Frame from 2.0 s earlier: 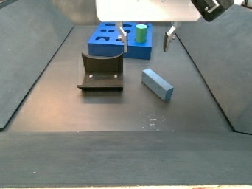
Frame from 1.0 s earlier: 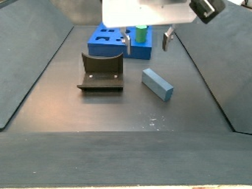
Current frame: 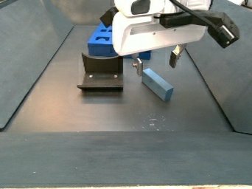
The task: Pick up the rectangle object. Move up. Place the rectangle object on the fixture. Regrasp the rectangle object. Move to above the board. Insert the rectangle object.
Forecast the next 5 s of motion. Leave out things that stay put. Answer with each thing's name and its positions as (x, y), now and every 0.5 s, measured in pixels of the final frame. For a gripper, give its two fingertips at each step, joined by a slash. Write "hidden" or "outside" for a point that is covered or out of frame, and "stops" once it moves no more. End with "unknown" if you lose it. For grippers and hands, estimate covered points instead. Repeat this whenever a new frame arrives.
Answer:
light blue rectangular block: (157, 84) (157, 84) (157, 84) (158, 84) (160, 83) (161, 81) (163, 76) (166, 65) (169, 54) (172, 38) (176, 20)
gripper: (141, 74)/(169, 67) (136, 83)/(163, 76) (141, 90)/(167, 83) (154, 91)/(170, 87) (157, 89)/(168, 86) (156, 88)/(167, 85) (158, 85)/(169, 82) (158, 75)/(170, 73) (160, 63)/(172, 60) (164, 47)/(177, 45) (168, 28)/(182, 26)

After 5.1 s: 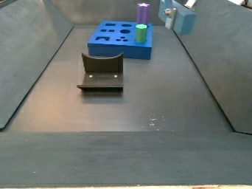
light blue rectangular block: (177, 17) (156, 22) (139, 21) (123, 19) (109, 18) (100, 18) (100, 19) (100, 30) (101, 54) (101, 66) (101, 66)
gripper: (166, 27)/(180, 26) (146, 32)/(160, 31) (129, 34)/(143, 34) (116, 34)/(130, 34) (99, 26)/(115, 26) (91, 25)/(108, 25) (92, 24)/(109, 24) (94, 38)/(109, 37) (94, 61)/(108, 60) (95, 73)/(107, 72) (84, 65)/(114, 64)

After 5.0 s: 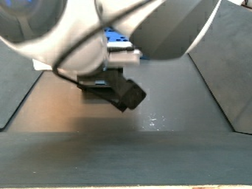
gripper: (84, 65)/(114, 64) (80, 45)/(113, 44) (80, 23)/(113, 21) (83, 5)/(115, 2) (83, 6)/(115, 3) (83, 8)/(115, 3) (83, 9)/(116, 4) (83, 10)/(116, 4) (82, 9)/(116, 4) (82, 7)/(116, 4) (81, 6)/(116, 4)

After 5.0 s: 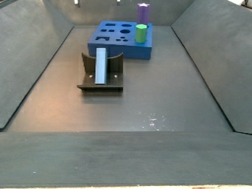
light blue rectangular block: (101, 66) (101, 66) (101, 66) (101, 66) (101, 66) (102, 66) (100, 64) (90, 47) (78, 24) (67, 6) hidden
gripper: (81, 6)/(116, 4) (81, 4)/(117, 3) (85, 21)/(119, 19) (89, 47)/(119, 44) (90, 62)/(118, 60) (89, 64)/(117, 62) (94, 62)/(107, 61) (82, 42)/(97, 41) (70, 18)/(87, 17) outside outside

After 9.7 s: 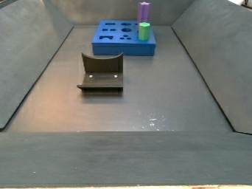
light blue rectangular block: hidden hidden hidden (127, 0) (118, 0) (111, 0) (105, 0) (105, 0) (106, 0) (108, 0) (109, 3)

